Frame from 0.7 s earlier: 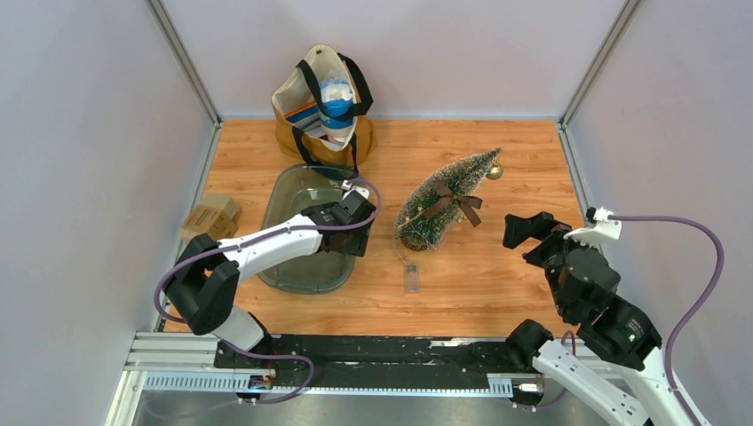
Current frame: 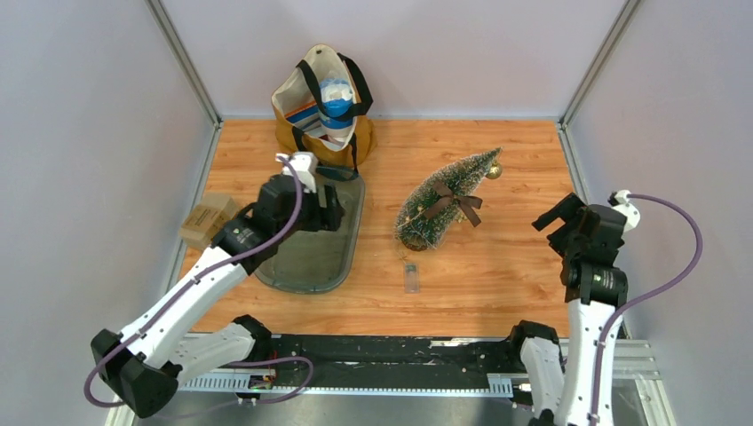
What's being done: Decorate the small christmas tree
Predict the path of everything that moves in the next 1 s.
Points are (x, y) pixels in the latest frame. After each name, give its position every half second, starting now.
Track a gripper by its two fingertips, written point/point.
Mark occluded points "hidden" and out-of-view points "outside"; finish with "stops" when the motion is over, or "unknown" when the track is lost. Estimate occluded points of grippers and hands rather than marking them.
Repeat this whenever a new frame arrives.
robot's left gripper: (315, 208)/(344, 210) (300, 211)/(328, 208) (293, 211)/(322, 208)
robot's right gripper: (541, 216)/(570, 243) (517, 219)/(545, 239) (514, 217)/(542, 234)

